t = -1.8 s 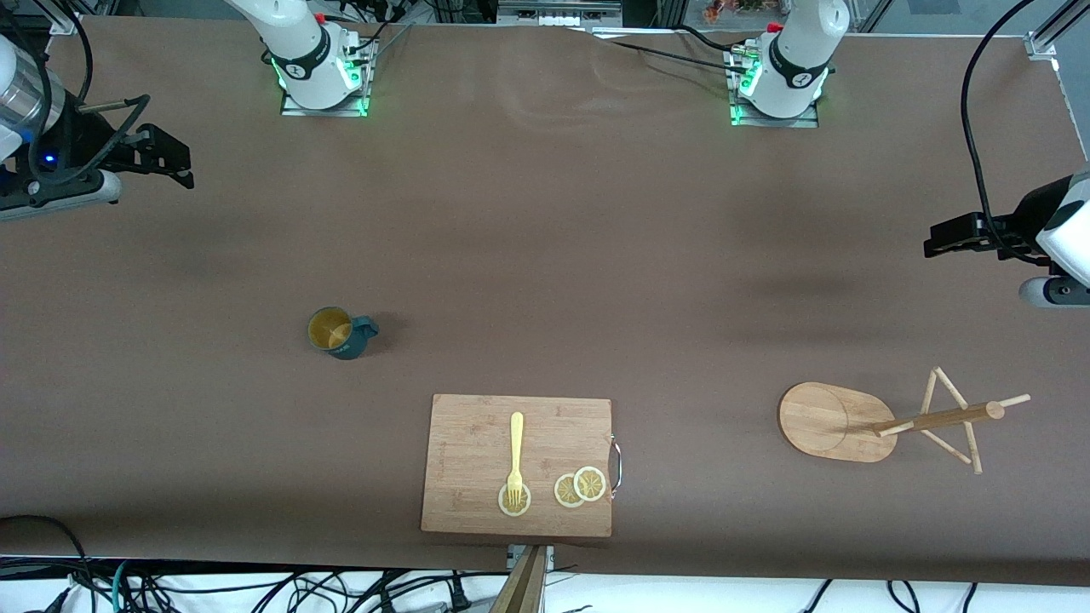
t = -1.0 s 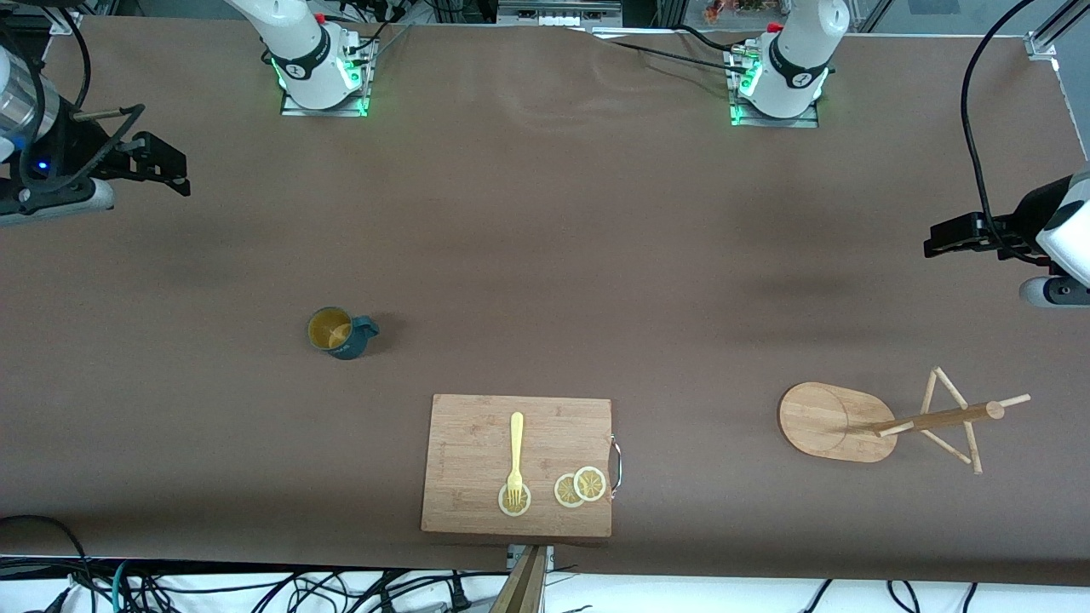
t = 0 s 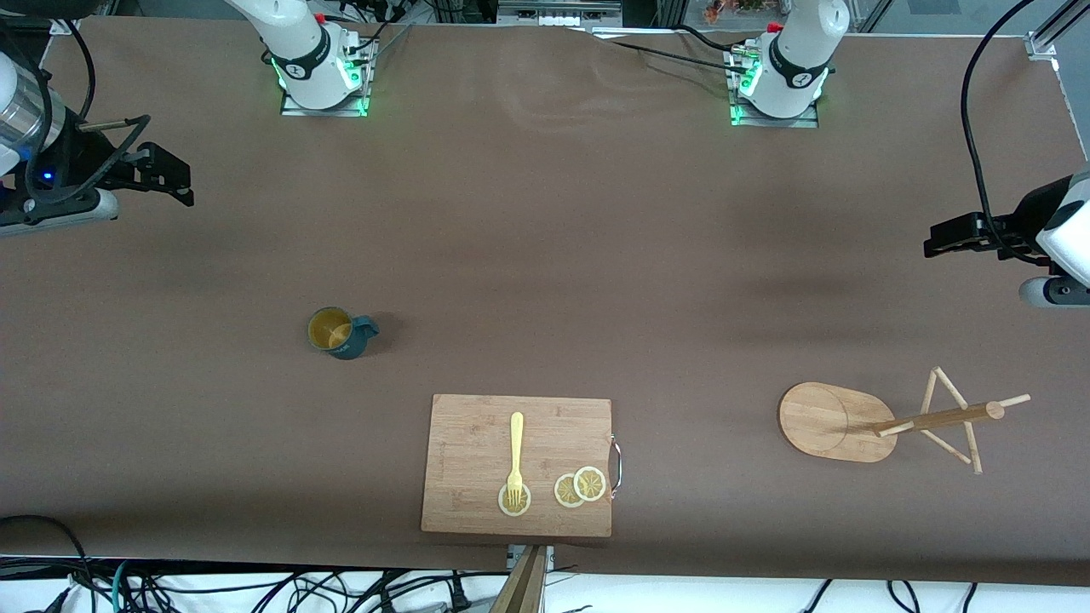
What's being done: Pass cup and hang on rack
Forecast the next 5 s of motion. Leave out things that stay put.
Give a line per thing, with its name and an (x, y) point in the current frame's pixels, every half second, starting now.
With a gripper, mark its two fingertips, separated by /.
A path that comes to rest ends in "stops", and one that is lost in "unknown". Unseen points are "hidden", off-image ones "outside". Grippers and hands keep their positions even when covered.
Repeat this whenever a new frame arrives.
teal mug with yellow interior: (341, 332) (341, 332) (341, 332) (341, 332) (341, 332) (341, 332) (341, 332) (344, 331) (350, 331) (390, 325) (465, 304)
robot's right gripper: (119, 212)/(188, 200) (118, 212)/(187, 200) (130, 234)/(197, 222) (179, 266)/(238, 254) (216, 290)/(269, 279) (279, 315)/(325, 303) (280, 330)/(325, 318) (299, 337)/(329, 329) (317, 333)/(319, 332) (356, 330)/(358, 329) (454, 296)/(456, 296)

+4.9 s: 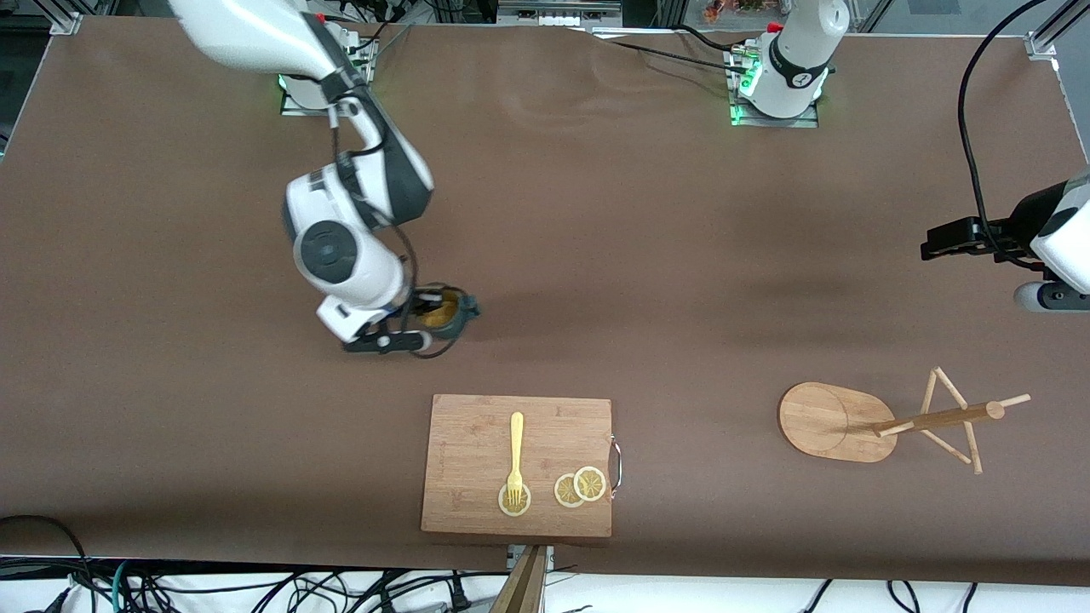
teal mug with yellow interior: (446, 312) (510, 286) (573, 261) (627, 240) stops
robot's left gripper: (924, 252)/(991, 254) (924, 252)/(990, 254) (918, 253)/(984, 255) (890, 255)/(951, 261) (841, 243)/(899, 260) (763, 213)/(802, 252) (730, 222)/(748, 271) (708, 234)/(715, 282) (689, 229)/(694, 275) (676, 228)/(682, 270) (657, 230)/(664, 271)
robot's right gripper: (416, 309)/(419, 309) (539, 262)/(541, 262) (597, 240)/(599, 241) (601, 236)/(610, 236) (583, 228)/(618, 231) (451, 270)/(507, 277) (305, 250)/(364, 251) (201, 212)/(265, 207) (150, 210)/(215, 202) (138, 211)/(204, 202) (129, 212)/(194, 205)

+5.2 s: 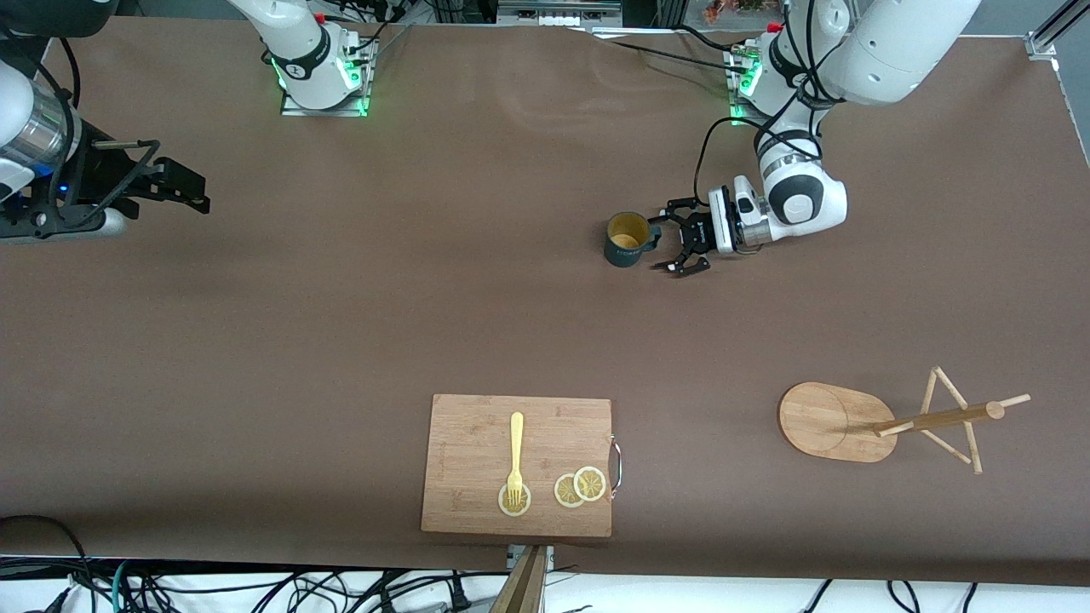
teal mug with yellow interior: (630, 238) (630, 239) (633, 247) (708, 269) (783, 291) (857, 314) (908, 346) (925, 374) (927, 389) (925, 385) (926, 380)
robot's left gripper: (648, 226)/(655, 266) (641, 223)/(649, 261) (641, 242)/(643, 251) (657, 251)/(660, 260) (761, 253)/(761, 262) (865, 279)/(858, 282) (924, 308)/(914, 308) (934, 349)/(922, 349) (936, 356)/(924, 355) (941, 350)/(917, 349) (932, 280)/(909, 283)

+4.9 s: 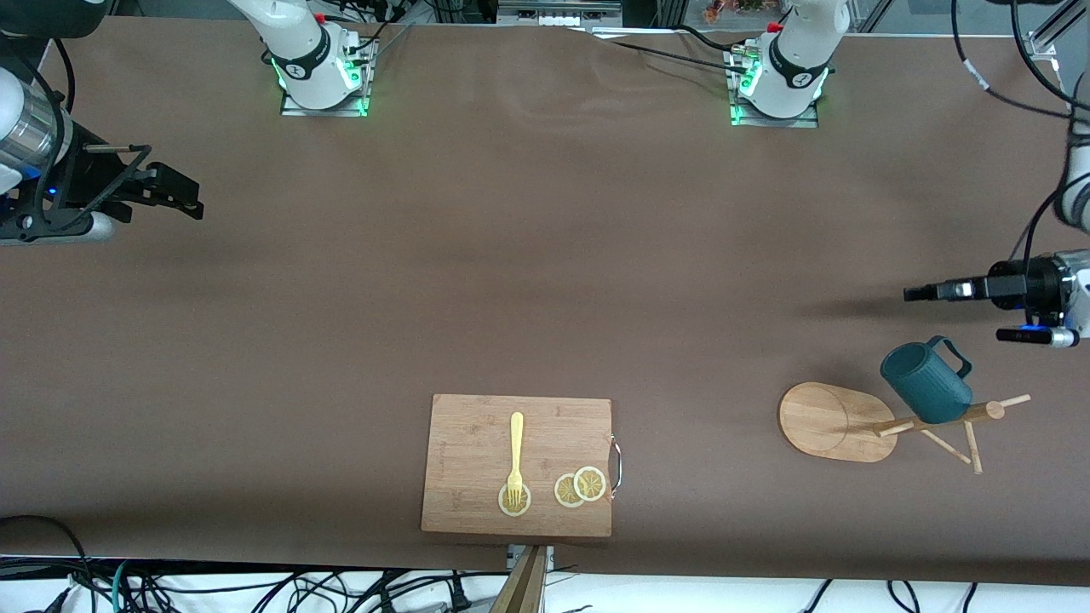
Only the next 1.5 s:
robot's left gripper: (933, 292)/(905, 294) (922, 228)/(929, 236) (889, 255)/(941, 264) (953, 243)/(1024, 252)

